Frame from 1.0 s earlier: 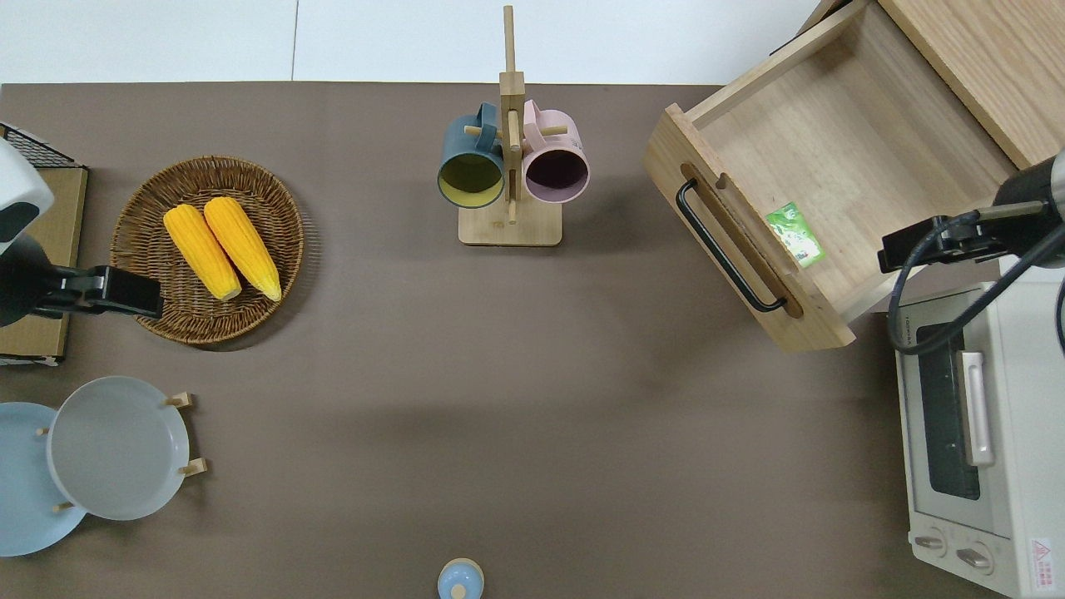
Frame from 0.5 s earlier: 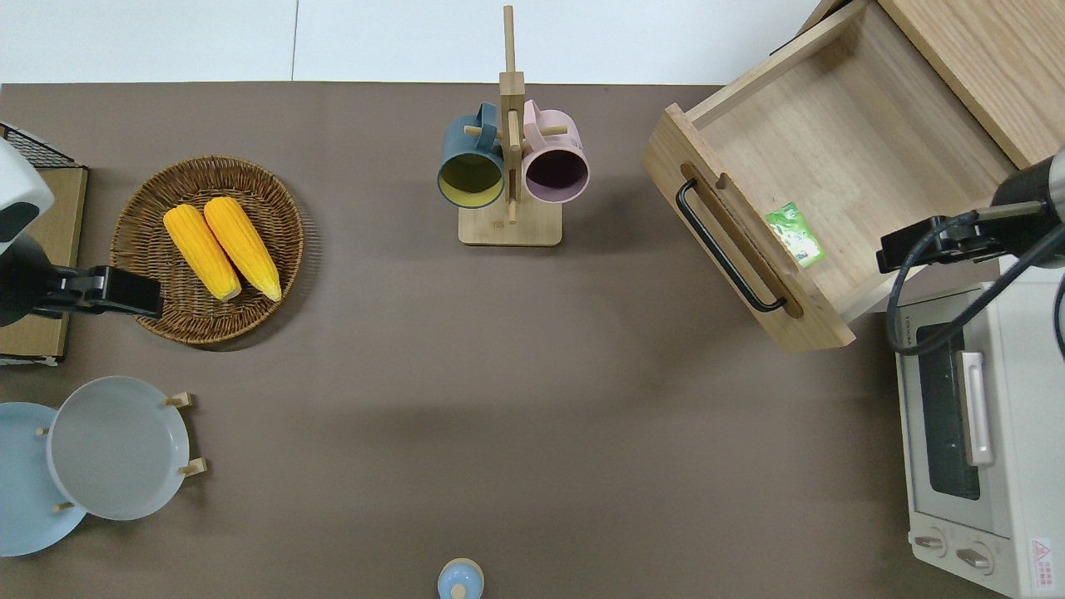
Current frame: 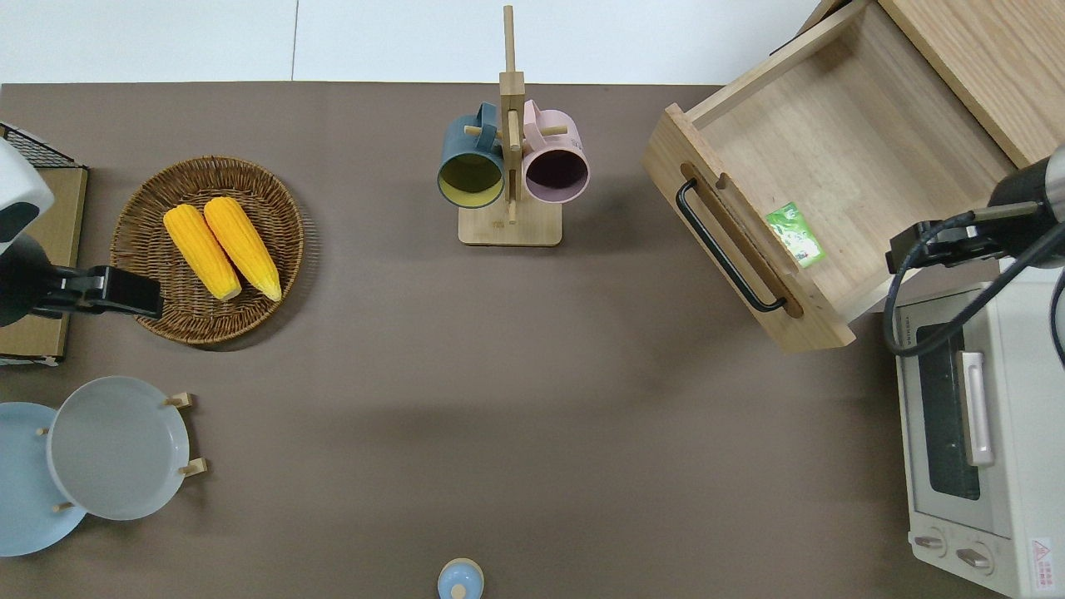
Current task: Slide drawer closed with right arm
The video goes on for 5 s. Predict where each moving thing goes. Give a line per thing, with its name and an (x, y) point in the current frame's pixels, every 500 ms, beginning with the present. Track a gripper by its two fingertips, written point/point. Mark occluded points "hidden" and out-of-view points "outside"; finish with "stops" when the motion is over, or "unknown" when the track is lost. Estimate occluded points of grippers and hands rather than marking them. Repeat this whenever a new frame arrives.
wooden drawer with black handle: (837, 178) (837, 178) (837, 178) (837, 178) (837, 178) (837, 178) (837, 178) (837, 178) (838, 177) (849, 169) (890, 142)
robot's right gripper: (942, 258)/(892, 264) (918, 261)/(917, 261) (900, 266)/(899, 266) (799, 290)/(798, 290) (730, 316)/(729, 316) (677, 323)/(676, 322) (657, 316)/(656, 315) (650, 305)/(650, 304) (669, 287)/(668, 286) (686, 273)/(686, 272) (725, 238)/(725, 238)

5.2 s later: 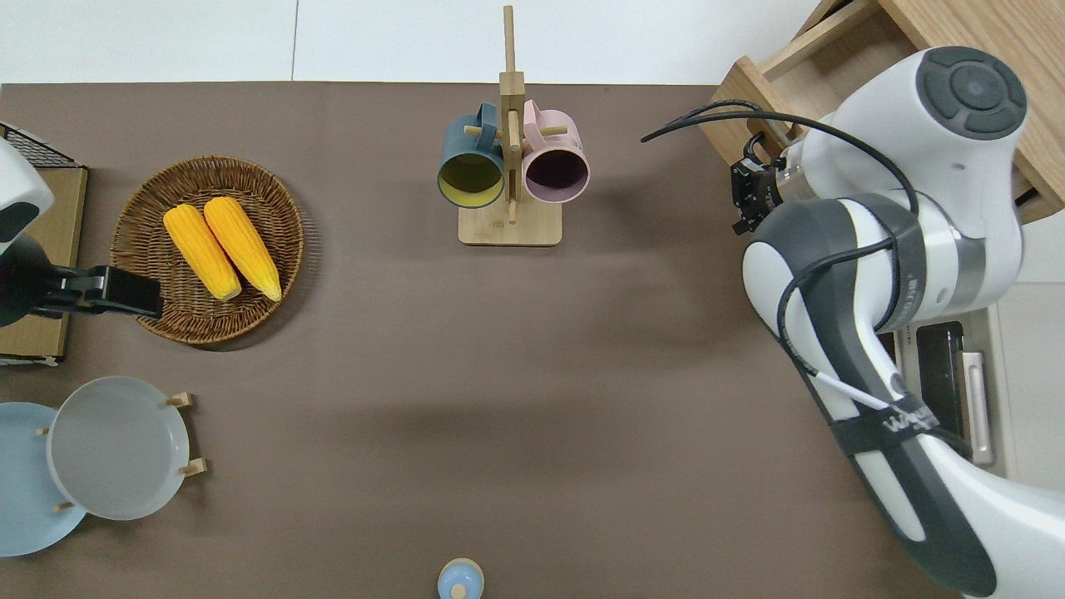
wooden drawer with black handle: (907, 131) (935, 111) (956, 98) (973, 87) (992, 74) (1011, 61) (1022, 53) stops
robot's right gripper: (741, 226)/(740, 225) (760, 206)/(760, 206) (782, 202)/(782, 202) (803, 189)/(803, 189) (822, 182)/(822, 182) (848, 177)/(848, 177) (852, 176)/(852, 175) (839, 174)/(839, 174) (781, 202)/(781, 202) (779, 239)/(778, 238) (812, 265)/(811, 265)

